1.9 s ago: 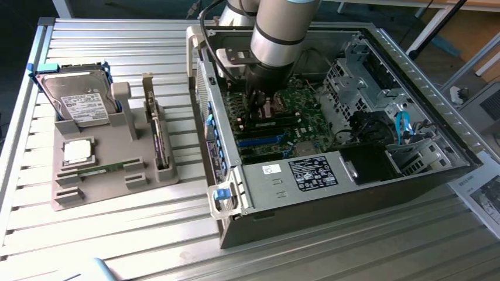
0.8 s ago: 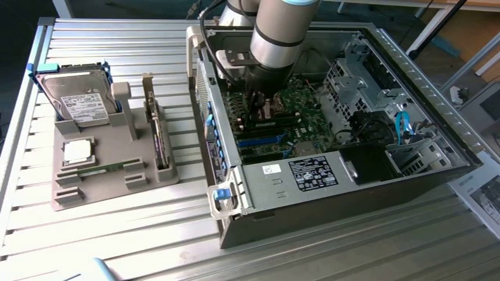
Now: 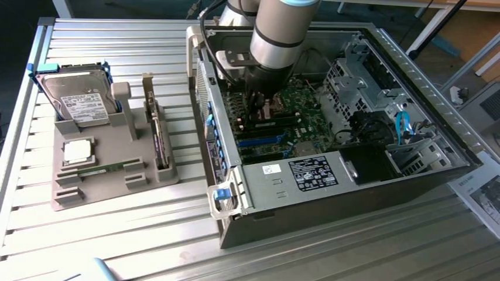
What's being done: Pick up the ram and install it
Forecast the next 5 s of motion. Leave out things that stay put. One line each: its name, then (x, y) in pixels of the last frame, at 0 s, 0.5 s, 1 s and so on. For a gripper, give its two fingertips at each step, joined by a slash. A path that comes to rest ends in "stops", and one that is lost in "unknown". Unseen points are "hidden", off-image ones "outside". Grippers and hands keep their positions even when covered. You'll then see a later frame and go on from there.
gripper: (243, 156)/(243, 157) (243, 157)/(243, 157) (243, 157)/(243, 157) (243, 157)/(243, 157) (243, 154)/(243, 154) (244, 151)/(244, 151) (244, 146)/(244, 146) (244, 143)/(244, 143) (245, 139)/(245, 139) stops

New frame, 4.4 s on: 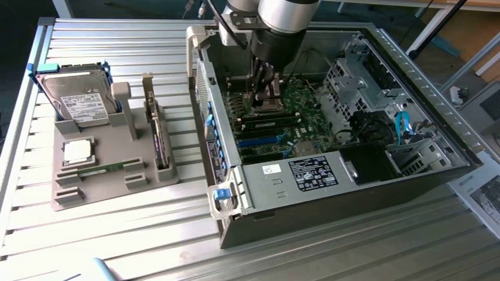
gripper: (245, 137)/(245, 137) (245, 136)/(245, 137) (250, 137)/(250, 137) (259, 137)/(259, 137) (268, 137)/(268, 137) (278, 138)/(278, 138) (287, 138)/(287, 138) (288, 138)/(288, 138) (289, 132)/(289, 132) stops

